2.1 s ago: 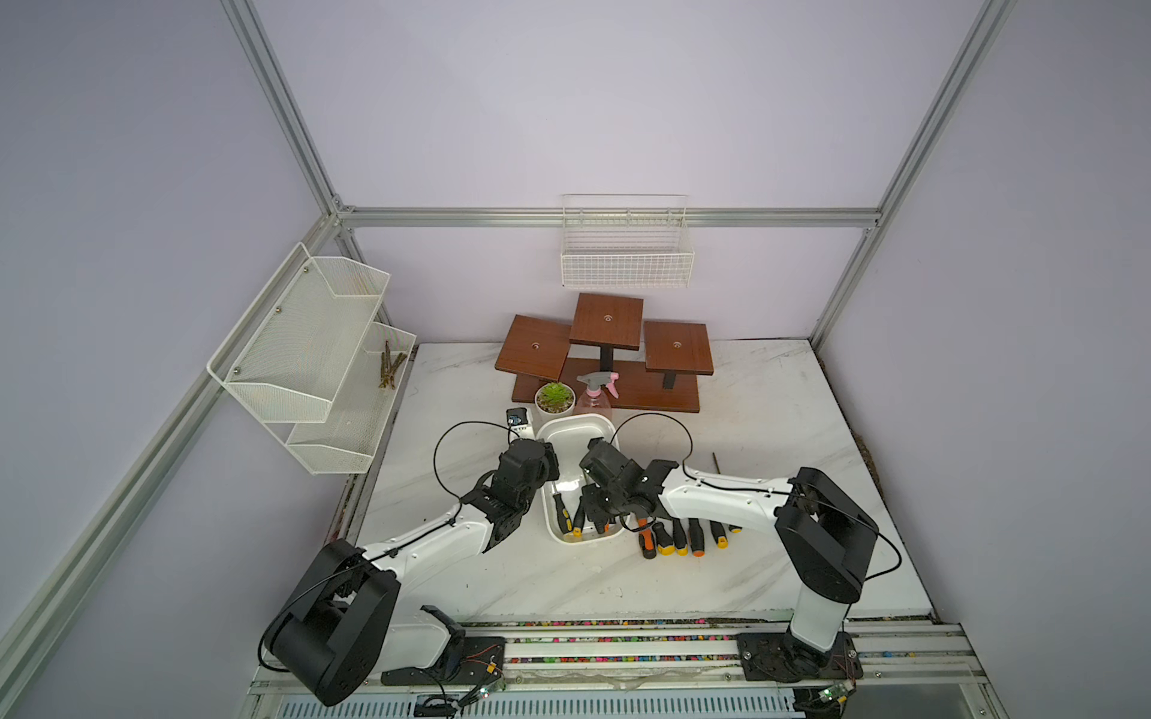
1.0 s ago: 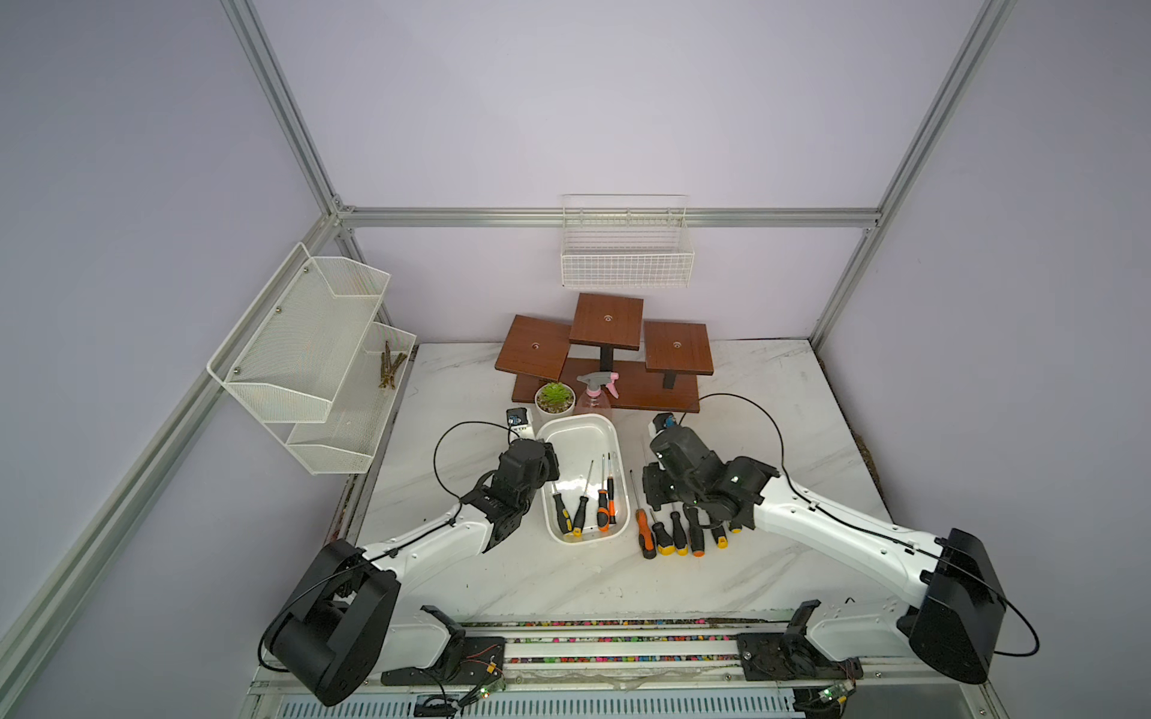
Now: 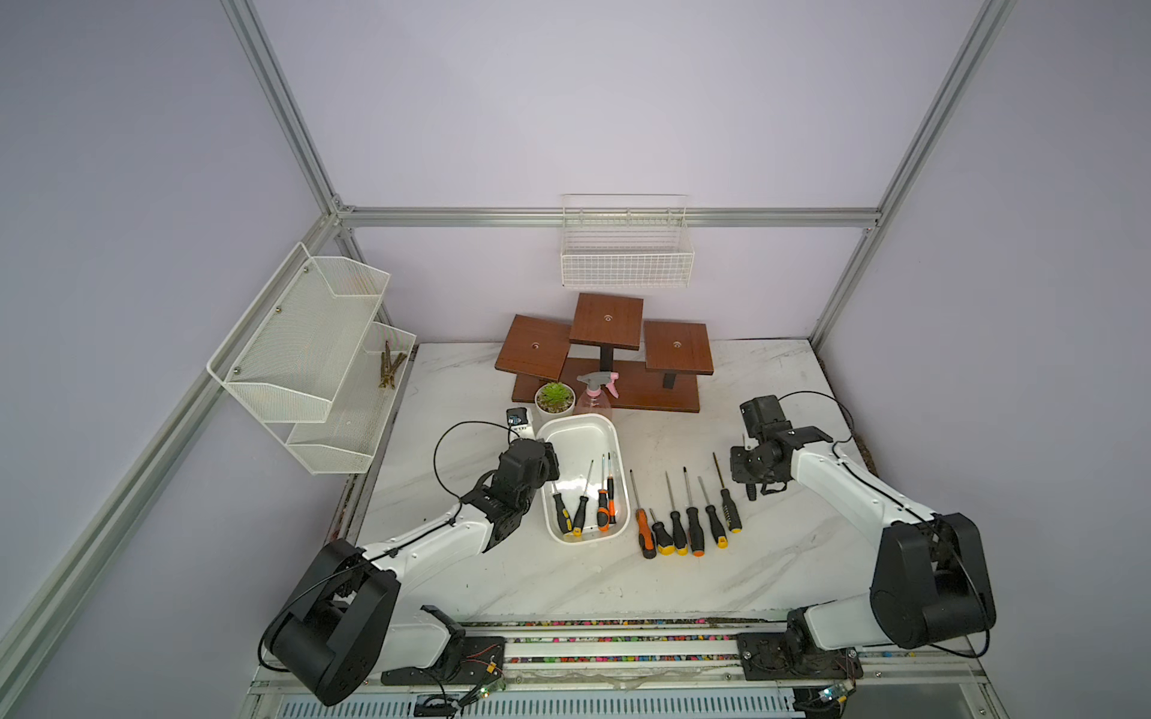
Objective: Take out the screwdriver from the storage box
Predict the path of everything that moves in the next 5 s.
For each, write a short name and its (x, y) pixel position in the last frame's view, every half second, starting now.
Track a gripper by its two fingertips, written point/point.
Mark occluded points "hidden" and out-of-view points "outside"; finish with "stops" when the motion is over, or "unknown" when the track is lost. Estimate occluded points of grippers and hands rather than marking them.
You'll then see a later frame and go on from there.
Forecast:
robot's right gripper: (744, 471)/(750, 471) (738, 485)/(743, 485) (737, 490)/(743, 490) (734, 492)/(744, 492) (733, 487)/(747, 487) (707, 456)/(721, 457) (604, 496)/(619, 493) (589, 506)/(604, 501) (594, 506)/(609, 502) (590, 501)/(603, 497) (591, 499)/(599, 497)

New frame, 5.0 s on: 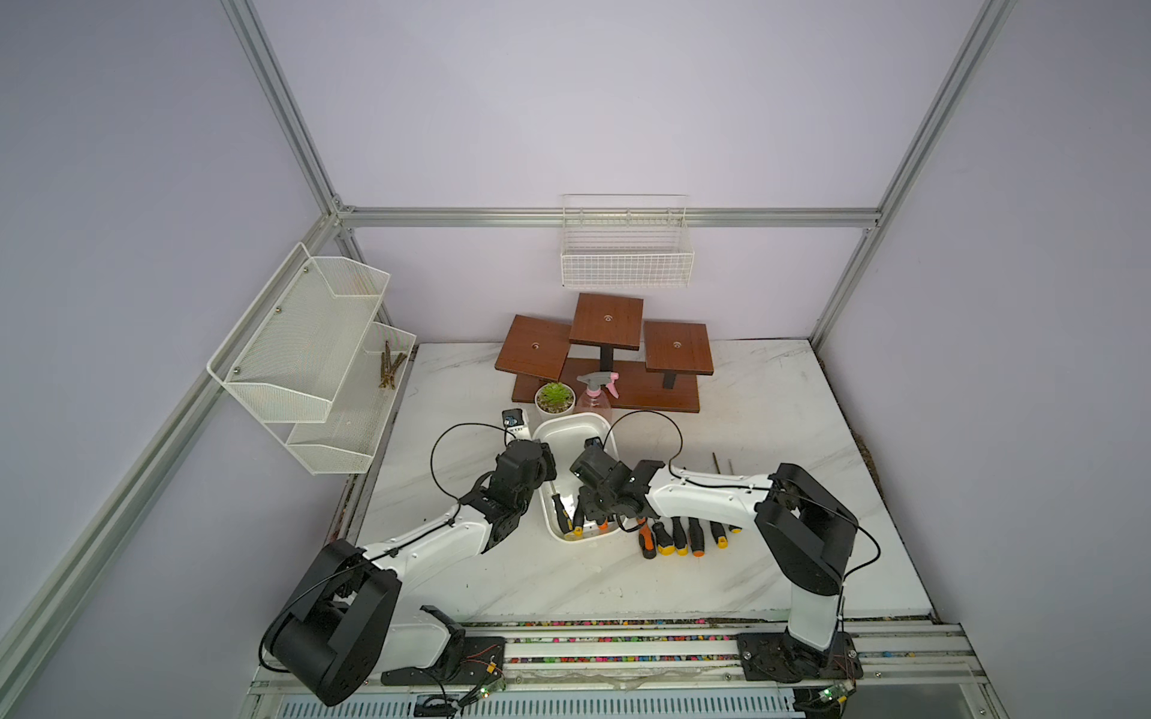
stubby orange and black screwdriver: (601, 503) (604, 495) (615, 488) (665, 478) (718, 467) (747, 474) (754, 485) stops
robot's right gripper: (591, 499)/(599, 497) (587, 494)/(596, 492) (598, 477)/(606, 474) (646, 468)/(654, 466) (715, 448)/(724, 447) (743, 468)/(752, 468) (749, 478)/(758, 478) (748, 486)/(756, 486) (745, 486)/(758, 486) (743, 479)/(760, 479) (717, 454)/(737, 455)

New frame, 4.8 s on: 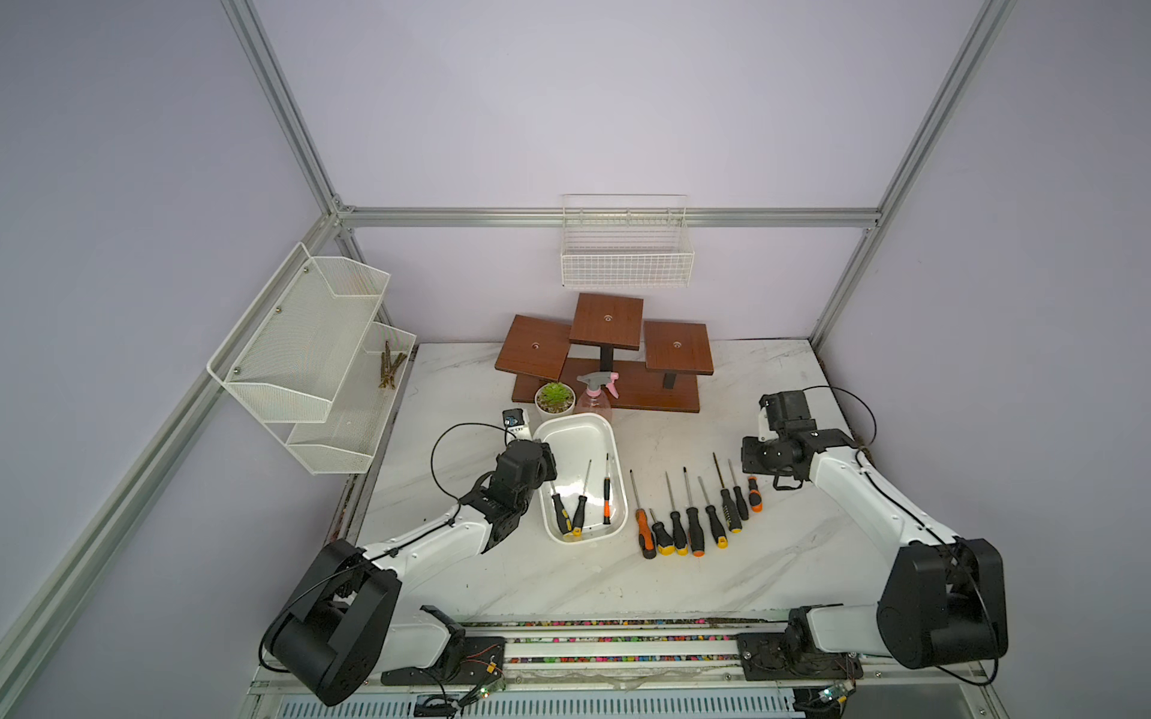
slim orange and black screwdriver: (608, 496) (608, 496) hidden (608, 496) (606, 496) (603, 495) (602, 493) (607, 488) (650, 478) (694, 475) (724, 484)
robot's right gripper: (742, 458)/(761, 460) (646, 483)/(665, 480) (592, 498)/(610, 492) (592, 493)/(610, 488) (590, 488)/(608, 484) (589, 486)/(603, 484) (595, 483)/(600, 483) (599, 478)/(604, 477) (628, 468)/(633, 467) (706, 457)/(711, 457) (762, 461)/(768, 461)

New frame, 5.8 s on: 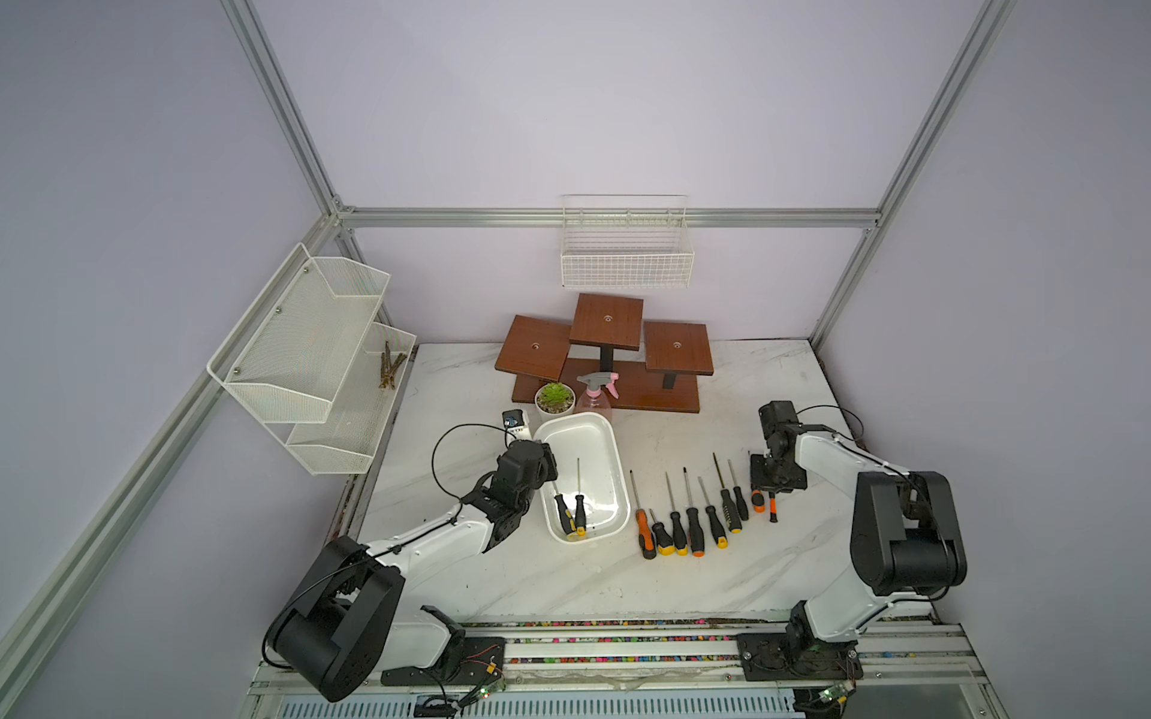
robot's right gripper: (768, 485)/(773, 485) (769, 485)/(774, 486) (768, 486)/(773, 486) (764, 486)/(772, 487) (762, 485)/(774, 486) (761, 452)/(781, 455) (684, 451)/(709, 450) (590, 491)/(615, 485) (571, 502)/(590, 498) stops

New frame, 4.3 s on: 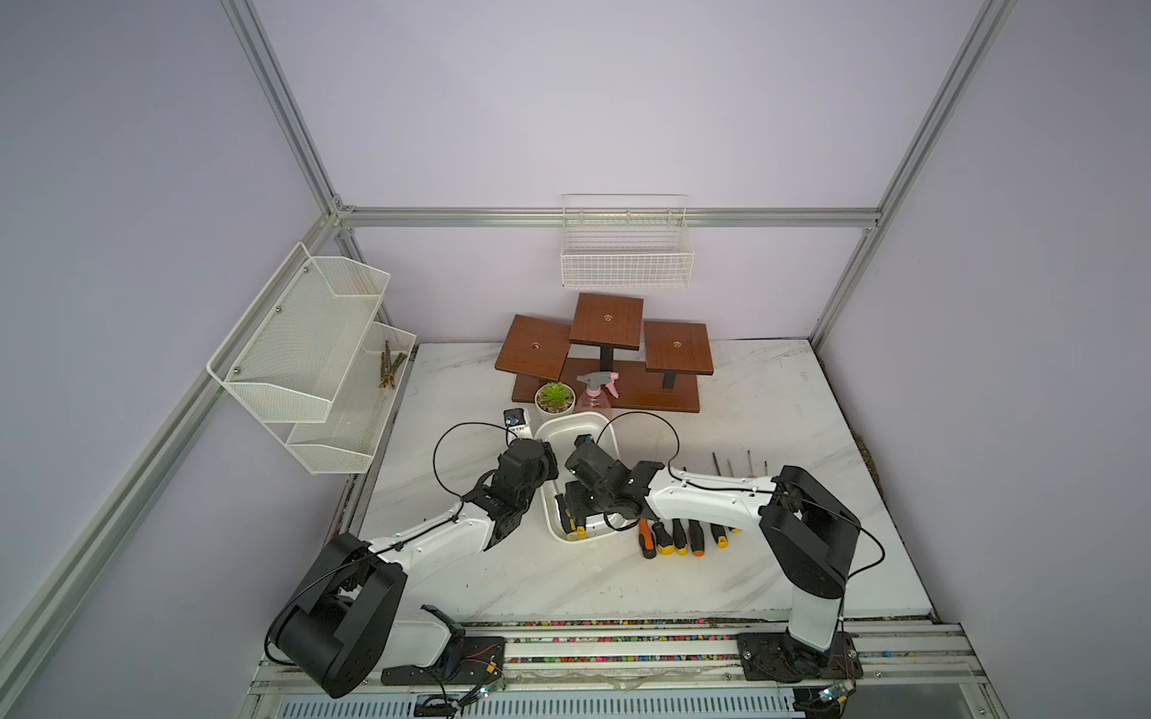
black screwdriver with yellow cap: (581, 509) (581, 509) (581, 509) (581, 509) (581, 507) (581, 496) (604, 473) (657, 459) (703, 456) (730, 462) (755, 469)
robot's right gripper: (564, 501)/(583, 497) (564, 498)/(582, 494) (569, 499)/(582, 495) (573, 498)/(580, 496) (576, 499)/(583, 497) (575, 488)/(582, 487) (593, 467)/(600, 465) (651, 452)/(658, 450) (696, 450)/(704, 448) (727, 453)/(735, 453) (757, 461)/(765, 461)

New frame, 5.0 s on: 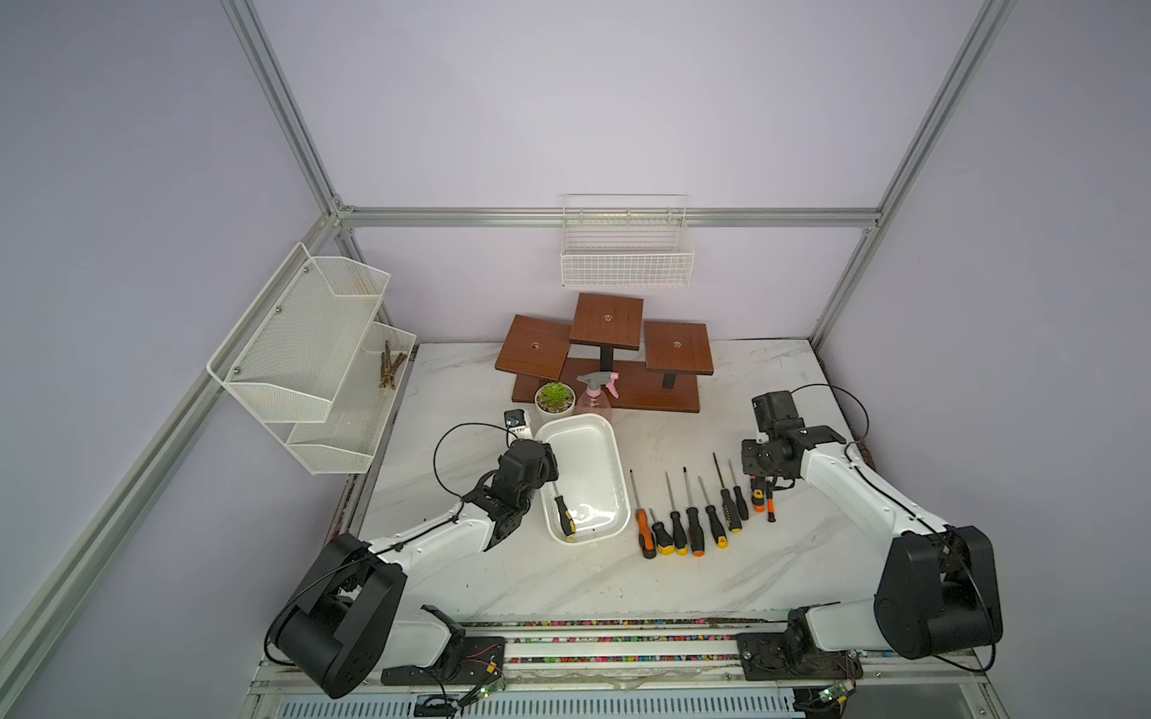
black screwdriver with yellow cap: (755, 469) (773, 474) (779, 482) (780, 488) (779, 494) stops
robot's right gripper: (757, 461)/(765, 461) (778, 463)/(787, 463) (778, 471)/(786, 470) (777, 480)/(785, 479) (776, 485)/(784, 484) (775, 488)/(783, 487) (775, 489)/(783, 488) (774, 489)/(786, 487) (774, 485)/(787, 485) (751, 449)/(770, 451) (627, 494)/(646, 489)

